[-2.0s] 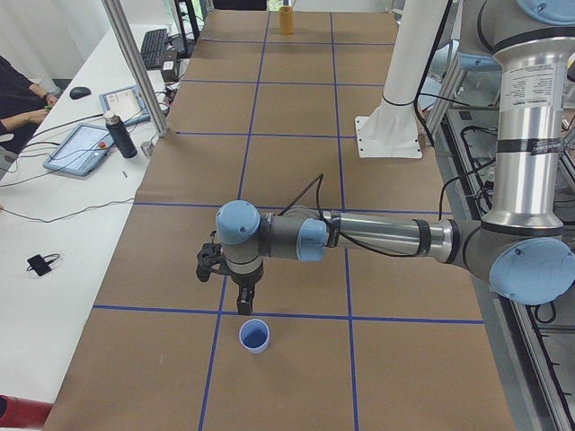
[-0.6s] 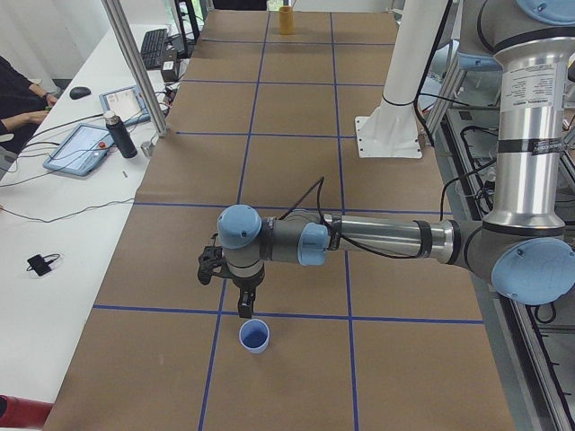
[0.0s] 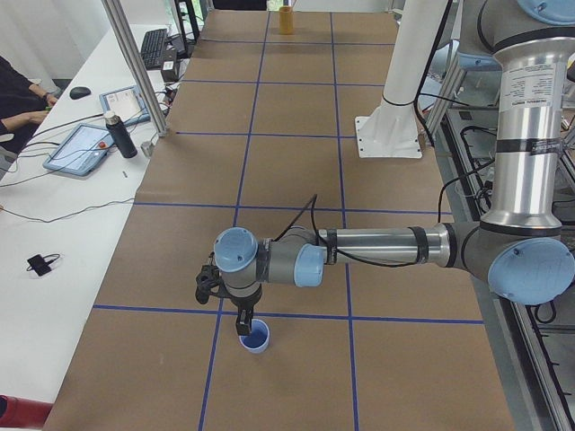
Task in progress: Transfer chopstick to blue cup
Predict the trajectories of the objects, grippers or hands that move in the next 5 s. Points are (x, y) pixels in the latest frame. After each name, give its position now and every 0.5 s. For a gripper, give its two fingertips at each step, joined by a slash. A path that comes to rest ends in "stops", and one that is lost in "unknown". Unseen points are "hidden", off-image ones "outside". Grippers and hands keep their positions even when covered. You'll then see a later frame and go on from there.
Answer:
blue cup: (254, 337) hidden hidden hidden (254, 337) (254, 335) (254, 331) (252, 325) (213, 251) (210, 191) (229, 140)
robot's left gripper: (247, 327)/(253, 294) (248, 359)/(250, 324) (244, 378)/(245, 341) (243, 376)/(243, 340) (245, 368)/(247, 334) (251, 367)/(253, 333) (255, 363)/(256, 337) (253, 338)/(253, 336) (215, 273)/(215, 271) (192, 186)/(192, 185) (220, 122)/(219, 121)

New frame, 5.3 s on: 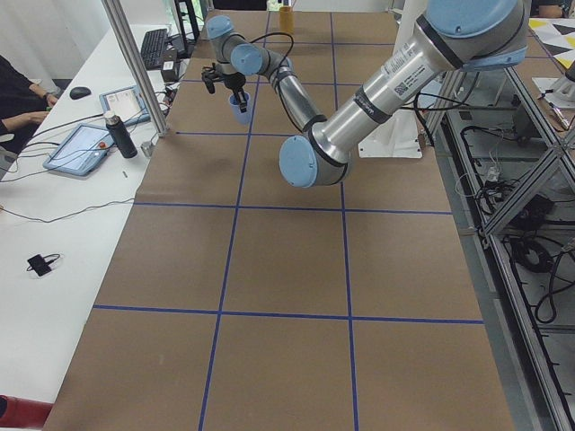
blue cup: (241, 109) (251, 115) (262, 122) (267, 124) stops
robot's left gripper: (245, 113)/(245, 112) (266, 122)/(266, 121) (267, 127)/(267, 126) (270, 127)/(269, 126) (271, 126)/(270, 123) (262, 118)/(256, 103) (245, 126)/(240, 109) (240, 128)/(235, 110) stops
robot's right gripper: (280, 5)/outside (281, 7)/(280, 0) (281, 7)/(280, 0) (280, 6)/outside (279, 6)/outside (278, 6)/outside (280, 5)/outside outside outside (287, 3)/outside (294, 7)/(296, 2)

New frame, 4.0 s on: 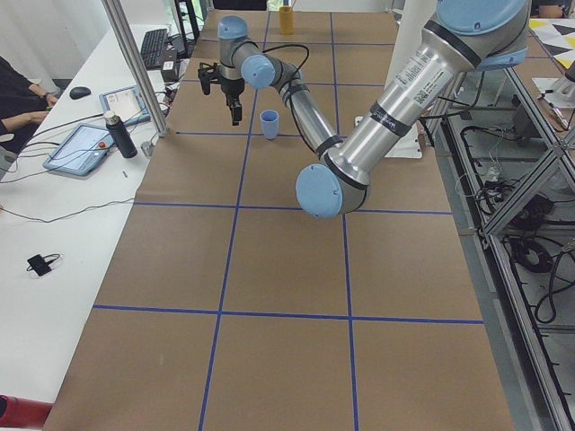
robot's right gripper: outside (287, 3)/outside (294, 7)/(296, 3) (295, 5)/(297, 2) (295, 4)/(297, 1) (295, 4)/(297, 1) (296, 3)/(297, 1) outside outside outside outside

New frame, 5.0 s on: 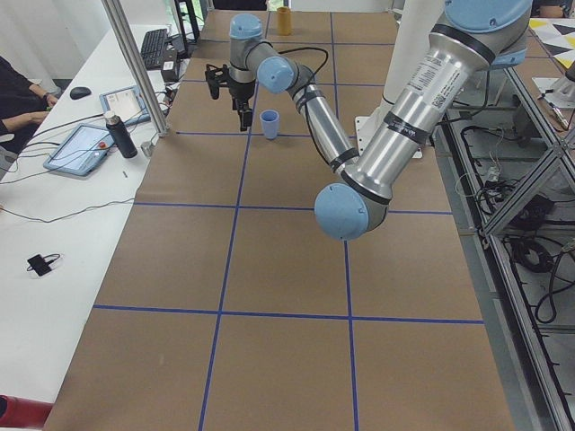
pink chopstick: hidden hidden hidden (264, 55) (279, 70) (280, 81) (280, 92) (278, 98) (277, 104) (276, 109) (277, 114)
robot's left gripper: (243, 131)/(236, 112) (232, 149)/(228, 128) (222, 161)/(219, 139) (221, 160)/(218, 138) (221, 163)/(217, 140) (219, 167)/(216, 144) (220, 172)/(216, 149) (220, 173)/(216, 150) (220, 173)/(216, 150) (221, 178)/(218, 155) (218, 205)/(219, 180)
robot's right gripper: outside outside (266, 13)/(266, 13) (278, 44)/(279, 43) (290, 60)/(291, 60) (291, 72)/(292, 71) (289, 82)/(290, 82) (288, 89)/(289, 88) (287, 95)/(288, 94) (276, 89)/(283, 83) (260, 62)/(264, 54)

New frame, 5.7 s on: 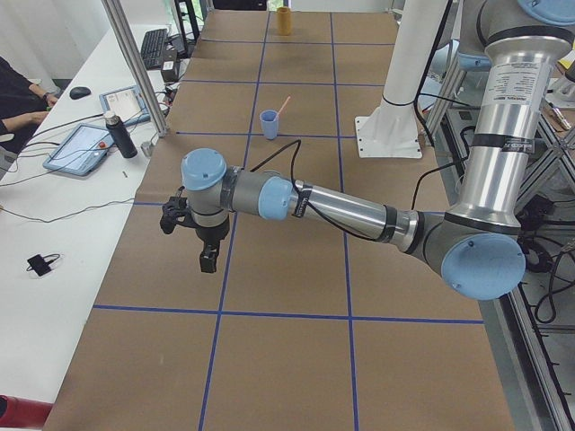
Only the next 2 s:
robot's left gripper: (213, 270)/(221, 241) (234, 313)/(239, 280) (241, 322)/(245, 288) (245, 326)/(247, 292) (245, 327)/(247, 293)
robot's right gripper: (261, 12)/(259, 3) (272, 5)/outside (276, 7)/(275, 0) (275, 3)/outside (275, 1)/outside

